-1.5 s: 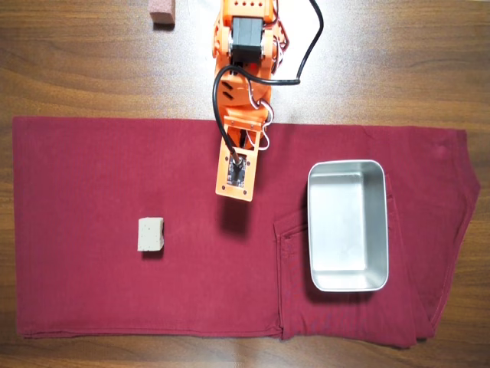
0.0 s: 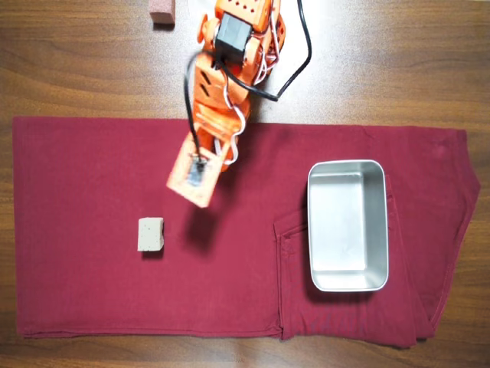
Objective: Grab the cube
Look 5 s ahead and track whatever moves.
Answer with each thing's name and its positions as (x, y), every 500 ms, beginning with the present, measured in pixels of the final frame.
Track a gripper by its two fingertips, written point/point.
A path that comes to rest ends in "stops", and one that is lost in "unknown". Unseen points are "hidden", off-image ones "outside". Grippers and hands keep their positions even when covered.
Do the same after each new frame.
grey cube: (151, 234) hidden hidden hidden hidden hidden (325, 205) stops
orange robot gripper: (200, 173)/(203, 165) (179, 202)/(183, 186) (159, 231)/(162, 207) (130, 261)/(139, 232) (315, 236)/(316, 207) (343, 238)/(341, 197) (274, 207)/(273, 188) (242, 184)/(242, 177) (242, 174)/(243, 168) (243, 170)/(243, 164) (243, 170)/(243, 164)

